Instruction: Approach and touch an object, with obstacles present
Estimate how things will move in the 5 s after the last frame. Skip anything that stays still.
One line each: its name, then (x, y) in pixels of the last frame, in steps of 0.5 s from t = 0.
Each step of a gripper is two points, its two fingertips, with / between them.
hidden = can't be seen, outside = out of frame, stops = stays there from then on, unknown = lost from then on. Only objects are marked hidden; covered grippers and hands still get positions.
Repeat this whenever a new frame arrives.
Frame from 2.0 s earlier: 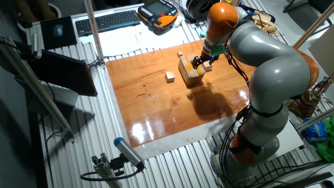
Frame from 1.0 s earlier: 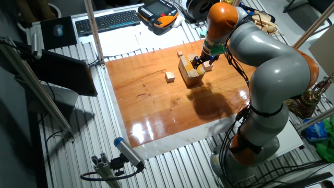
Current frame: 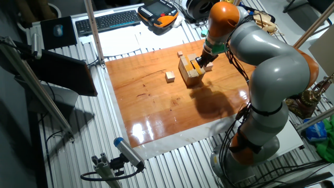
gripper: (200, 66)/(204, 65) (203, 65)/(203, 65) (204, 63)/(204, 63) (206, 62)/(206, 62) (210, 62)/(210, 62) (214, 63)/(214, 63) stops

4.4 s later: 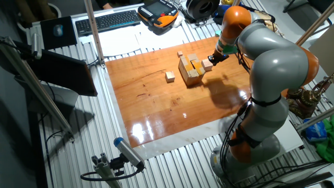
gripper: (214, 64)/(214, 64) (213, 64)/(213, 64) (213, 60)/(213, 60) (211, 58)/(211, 58) (210, 56)/(210, 56) (208, 55)/(208, 55) stops

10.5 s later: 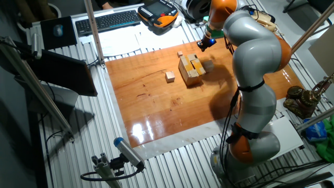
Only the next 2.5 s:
gripper: (202, 50)/(202, 50) (201, 51)/(201, 51) (199, 52)/(199, 52) (199, 54)/(199, 54) (199, 56)/(199, 56) (199, 57)/(199, 57)

